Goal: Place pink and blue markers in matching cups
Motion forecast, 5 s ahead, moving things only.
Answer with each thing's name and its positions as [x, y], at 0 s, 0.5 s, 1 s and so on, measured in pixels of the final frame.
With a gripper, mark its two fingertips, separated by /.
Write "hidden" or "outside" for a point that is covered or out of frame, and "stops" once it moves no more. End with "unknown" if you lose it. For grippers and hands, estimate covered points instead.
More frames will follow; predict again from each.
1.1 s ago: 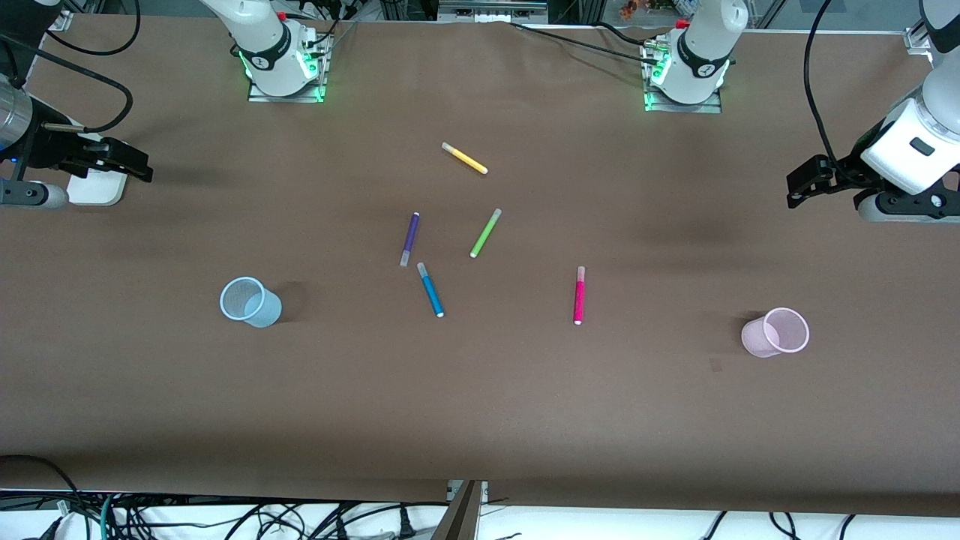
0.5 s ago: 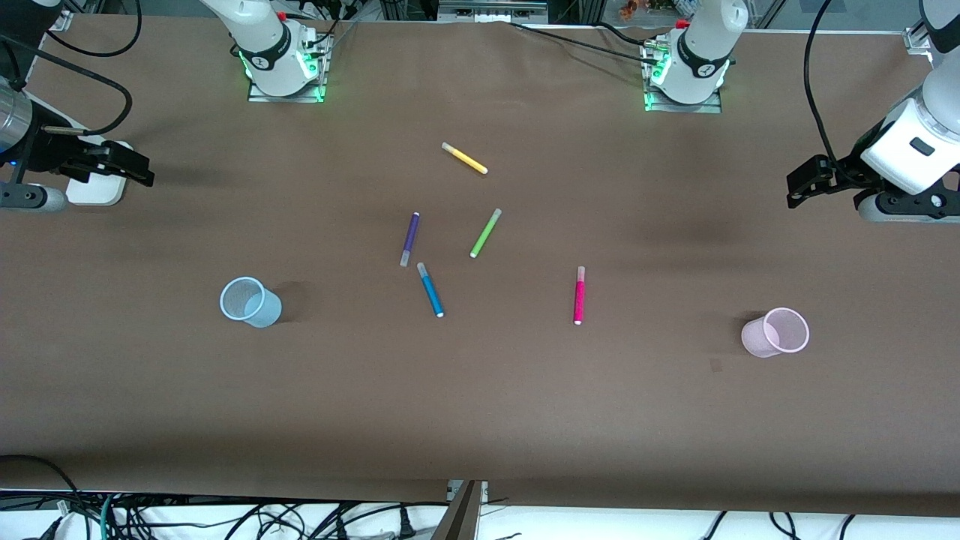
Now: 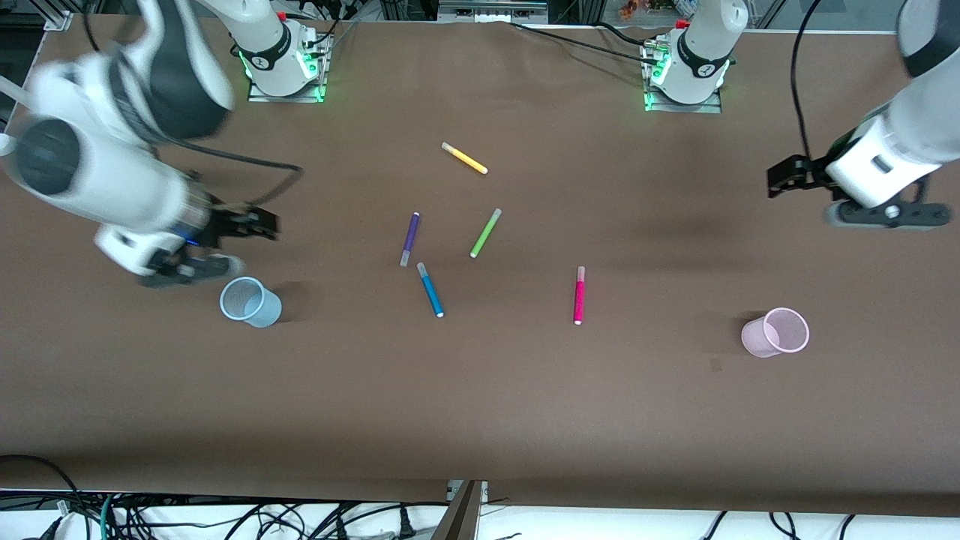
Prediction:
blue marker: [430, 289] [430, 289] [430, 289] [430, 289] [430, 290] [417, 294] [312, 293] [207, 293] hidden [219, 294] hidden
pink marker: [579, 295] [579, 295] [579, 295] [579, 295] [579, 296] [591, 297] [684, 295] [777, 294] [792, 322] hidden [778, 327]
robot's left gripper: [769, 192]/[828, 194] [682, 231]/[731, 240] [587, 265]/[627, 277] [562, 266]/[599, 278] [570, 270]/[590, 277] [584, 274]/[591, 276] [657, 261]/[665, 264] [791, 267]/[800, 272] [832, 290]/[839, 297] [830, 294]/[847, 311] [786, 281]/[832, 309]
robot's right gripper: [224, 246]/[275, 238] [326, 291]/[369, 277] [378, 297]/[416, 281] [405, 287]/[439, 271] [415, 283]/[430, 276] [419, 286]/[425, 283] [323, 285]/[330, 280] [190, 289]/[196, 282] [190, 289]/[194, 282] [209, 297]/[212, 289] [201, 322]/[214, 287]

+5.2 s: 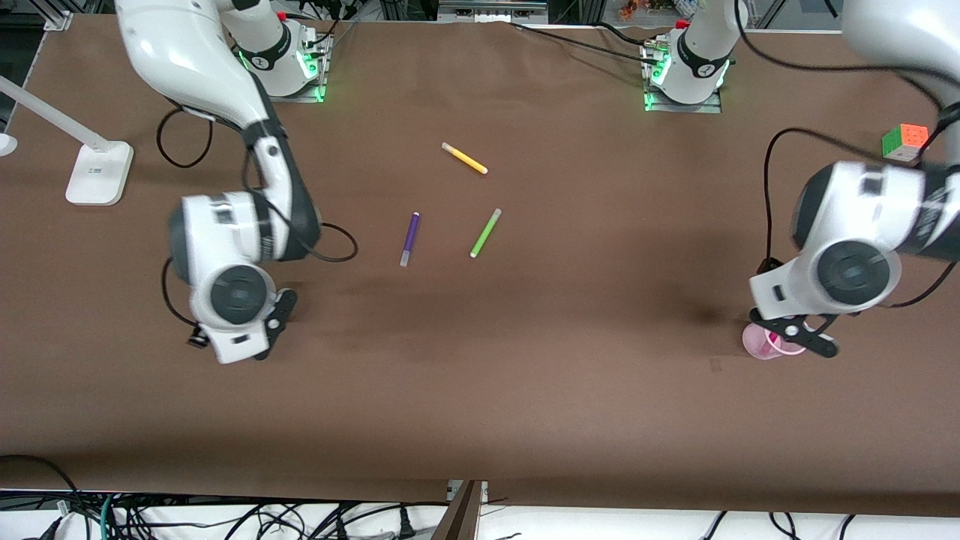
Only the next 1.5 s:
robot's left gripper: [777, 276]/[829, 299] [797, 235]/[856, 250] [813, 212]/[875, 219] [802, 196]/[862, 201]
robot's right gripper: [202, 327]/[228, 285] [151, 294]/[205, 272] [127, 232]/[183, 227] [94, 167]/[152, 164]

